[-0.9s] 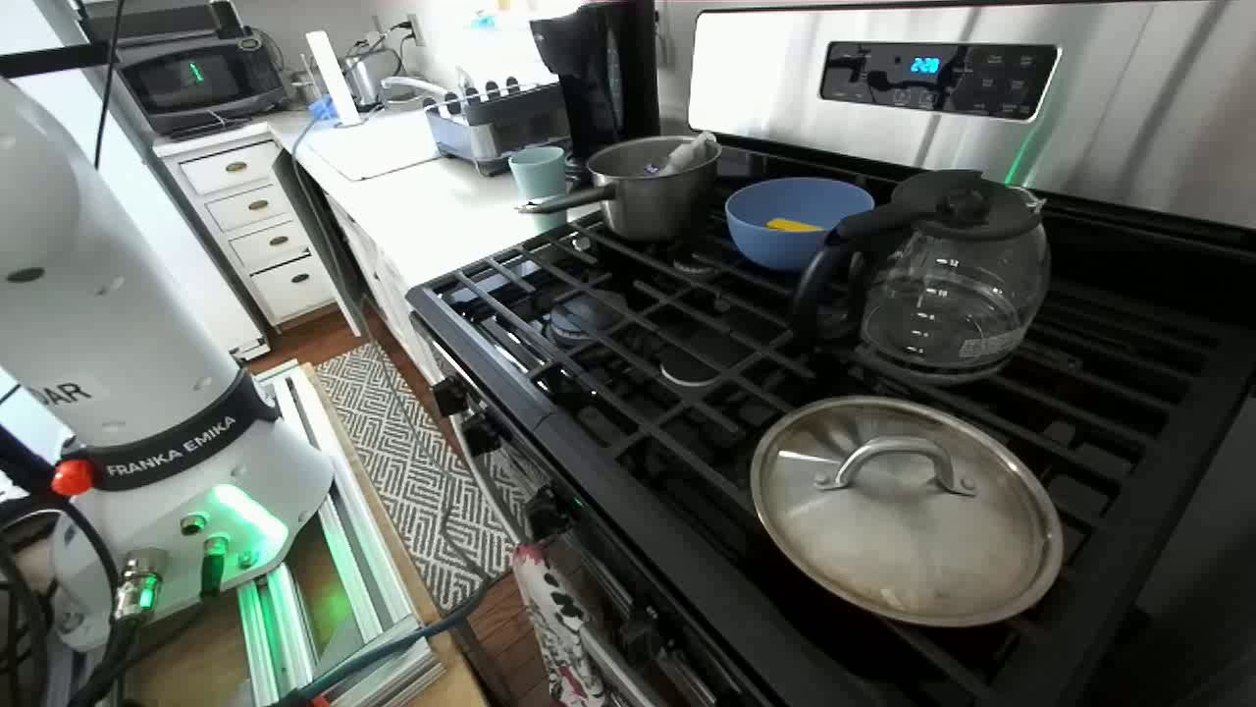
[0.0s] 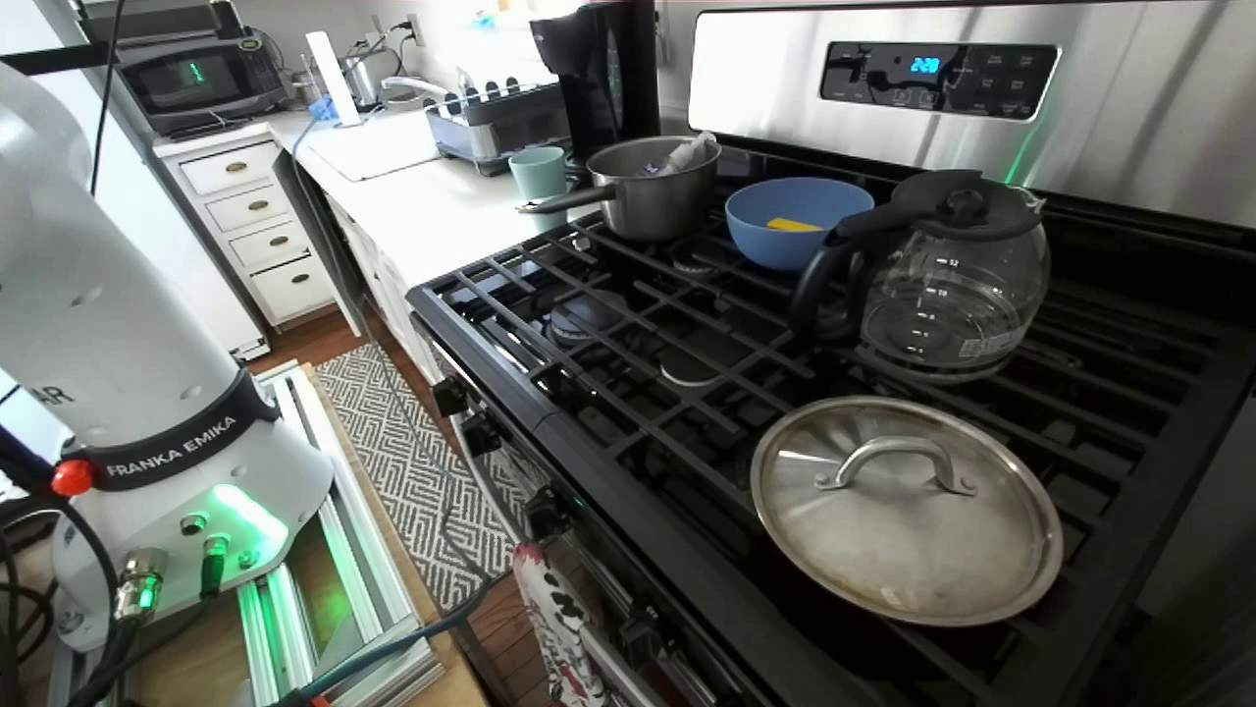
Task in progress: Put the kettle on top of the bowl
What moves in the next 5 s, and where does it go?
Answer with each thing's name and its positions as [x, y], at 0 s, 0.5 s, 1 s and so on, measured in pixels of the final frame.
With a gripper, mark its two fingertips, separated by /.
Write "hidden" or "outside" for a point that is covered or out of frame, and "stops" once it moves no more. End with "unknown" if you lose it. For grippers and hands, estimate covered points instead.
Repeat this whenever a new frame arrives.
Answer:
gripper: outside [667, 18]/[637, 7] [716, 35]/[700, 11] [794, 134]/[794, 89] [795, 183]/[777, 134] [795, 267]/[761, 201] [834, 264]/[789, 196] [844, 278]/[797, 211] [864, 277]/[819, 214] [864, 269]/[841, 238] [867, 267]/[847, 245]

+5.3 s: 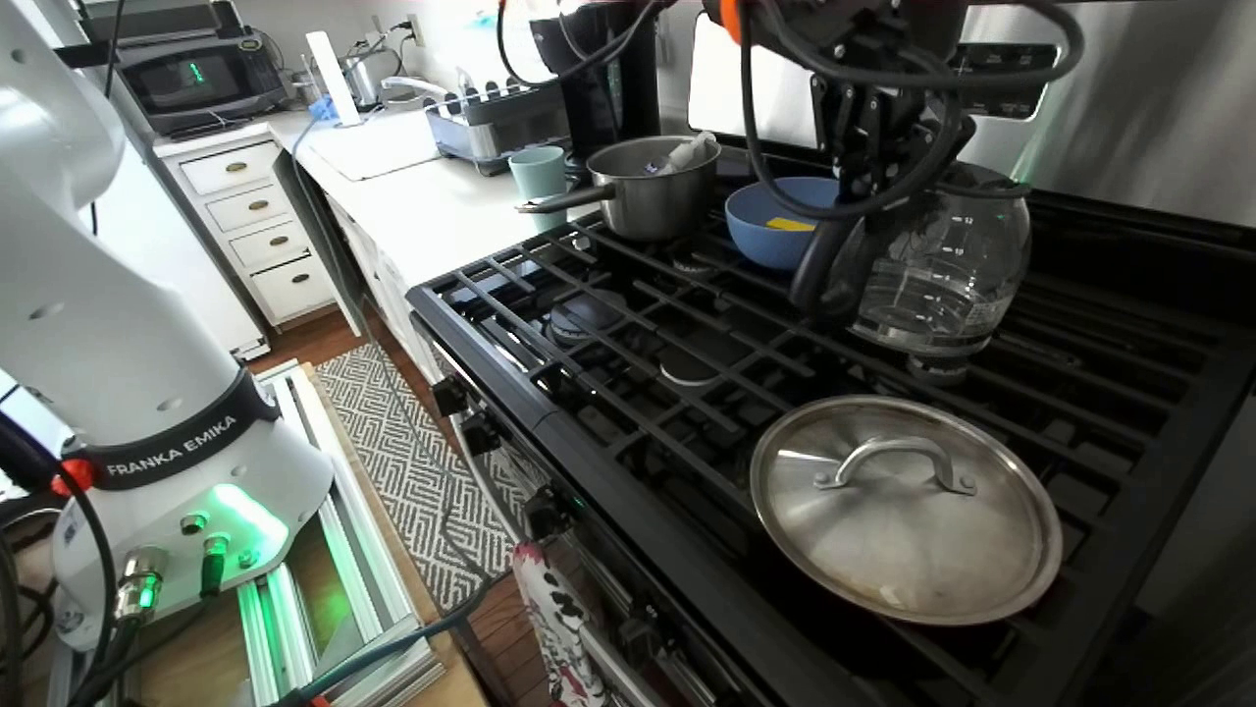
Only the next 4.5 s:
glass kettle with black handle: [924, 257] [926, 187] [878, 141] [846, 140] [816, 146] [790, 151] [800, 151] [807, 163] stops
gripper: [877, 234]/[852, 216] [875, 159]/[848, 148] [833, 116]/[807, 109] [765, 103]/[739, 99] [758, 110]/[732, 107] [758, 128]/[733, 124] [771, 128]/[746, 125] [785, 140]/[757, 135] [816, 116]/[751, 106] [800, 94]/[726, 78]

